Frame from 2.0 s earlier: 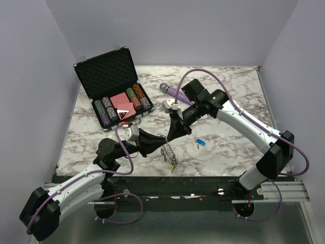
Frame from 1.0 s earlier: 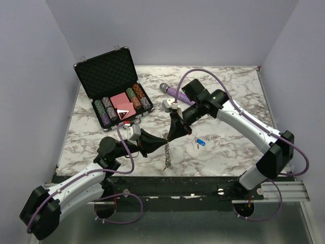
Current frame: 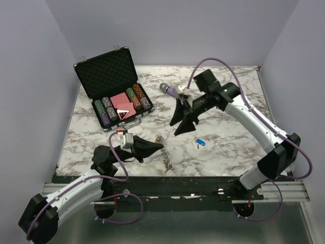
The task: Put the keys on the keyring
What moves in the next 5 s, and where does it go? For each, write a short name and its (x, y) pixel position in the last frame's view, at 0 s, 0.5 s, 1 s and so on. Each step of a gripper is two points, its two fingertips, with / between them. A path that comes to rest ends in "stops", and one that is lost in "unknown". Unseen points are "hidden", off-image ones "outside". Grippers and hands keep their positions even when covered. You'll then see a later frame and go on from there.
large metal keyring with small rings: (165, 153) (161, 162) (162, 161) (163, 157) (162, 157) (162, 157) (163, 156) (171, 149) (182, 147) (180, 147) (168, 149)
robot's left gripper: (163, 145)/(163, 145) (159, 153)/(159, 153) (162, 150)/(162, 150) (164, 145)/(164, 145) (164, 144)/(164, 144) (162, 143)/(162, 143) (163, 145)/(163, 145) (172, 136)/(172, 136) (181, 134)/(181, 134) (181, 130)/(181, 130) (169, 140)/(169, 140)
robot's right gripper: (175, 134)/(170, 125) (187, 137)/(182, 126) (187, 140)/(182, 129) (188, 140)/(183, 129) (188, 139)/(184, 128) (189, 138)/(184, 127) (189, 131)/(188, 118) (189, 129)/(185, 116) (187, 131)/(184, 122) (187, 132)/(184, 123) (200, 125)/(202, 114)

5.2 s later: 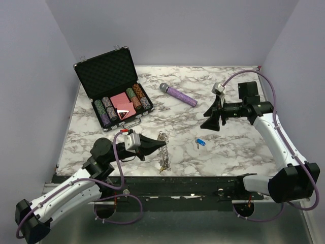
large metal keyring with small rings: (164, 151) (166, 155) (166, 156) (171, 156) (173, 153) (174, 150) (173, 149) (173, 151) (170, 160) (167, 171) (162, 170)
robot's left gripper: (166, 143)/(166, 143) (165, 147)/(165, 147) (166, 147)/(166, 147) (170, 147)/(170, 147) (172, 143)/(172, 143) (173, 139)/(173, 139) (174, 138)/(174, 138) (174, 139)/(174, 139) (165, 153)/(165, 153) (165, 162)/(165, 162) (164, 161)/(164, 161)
robot's right gripper: (200, 126)/(203, 116) (201, 138)/(204, 131) (200, 138)/(201, 127) (186, 146)/(179, 132) (180, 144)/(176, 135) (178, 144)/(175, 137) (176, 142)/(174, 138) (178, 144)/(173, 134) (188, 135)/(184, 122) (190, 139)/(186, 126) (191, 141)/(186, 127)

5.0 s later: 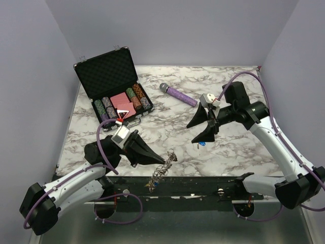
large metal keyring with small rings: (162, 170) (164, 173) (164, 168) (164, 162) (159, 155) (162, 156) (165, 158) (164, 160) stops
robot's left gripper: (164, 161)/(164, 161) (164, 162)/(164, 162) (161, 164)/(161, 164) (163, 157)/(163, 157) (161, 147)/(161, 147) (163, 149)/(163, 149) stops
robot's right gripper: (191, 141)/(187, 127) (191, 141)/(187, 127) (192, 141)/(187, 127) (191, 141)/(188, 127) (199, 135)/(202, 126) (198, 133)/(201, 129) (196, 137)/(199, 134) (196, 139)/(199, 137) stops

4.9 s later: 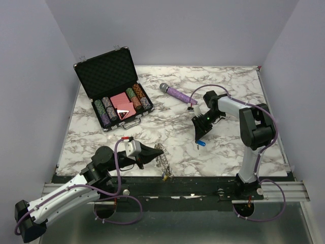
large metal keyring with small rings: (163, 160) (163, 161) (163, 160) (164, 160) (164, 159) (164, 159) (164, 160) (164, 159) (158, 156) (163, 151) (170, 150)
key with blue tag: (200, 144) (200, 144) (200, 144) (200, 144) (200, 144) (200, 145) (200, 145) (194, 133) (193, 115) (194, 127) (188, 135)
robot's left gripper: (164, 151)/(164, 151) (164, 151)/(164, 151) (164, 151)/(164, 151) (164, 151)/(164, 151) (164, 151)/(164, 151) (164, 152)/(164, 152) (164, 152)/(164, 152) (163, 151)/(163, 151) (158, 145)/(158, 145) (163, 144)/(163, 144) (167, 142)/(167, 142)
robot's right gripper: (196, 140)/(197, 139) (196, 140)/(197, 138) (196, 140)/(197, 139) (196, 140)/(197, 139) (196, 140)/(197, 139) (196, 140)/(197, 140) (196, 140)/(196, 140) (195, 133)/(195, 133) (195, 112)/(195, 112) (196, 120)/(196, 120) (189, 131)/(189, 131)

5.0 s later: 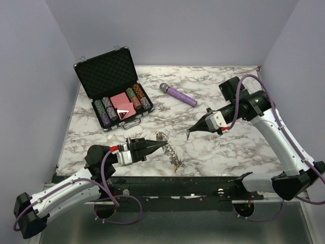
large metal keyring with small rings: (170, 150) (165, 154) (165, 160) (166, 164) (168, 161) (168, 159) (173, 157) (171, 157) (170, 156) (171, 156) (173, 156)
key with blue tag: (188, 135) (187, 140) (185, 144) (184, 149) (183, 150) (182, 150) (180, 148) stops
robot's left gripper: (167, 142)/(167, 142) (163, 142)/(163, 142) (162, 150)/(162, 150) (165, 154)/(165, 154) (167, 150)/(167, 150) (170, 148)/(170, 148) (171, 147)/(171, 147) (172, 145)/(172, 145) stops
robot's right gripper: (189, 130)/(189, 130) (183, 132)/(183, 132) (181, 136)/(181, 136) (185, 145)/(185, 145) (184, 146)/(184, 146) (182, 146)/(182, 146) (180, 144)/(180, 144) stops

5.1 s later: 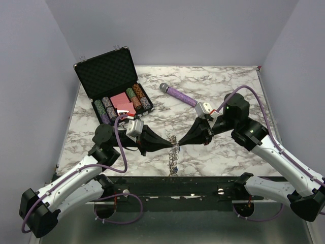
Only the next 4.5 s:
key with blue tag: (179, 147) (178, 147) (178, 145) (177, 144) (176, 142) stops
robot's right gripper: (178, 143)/(178, 143) (178, 142)/(178, 142) (178, 141)/(178, 141) (177, 140)/(177, 140) stops

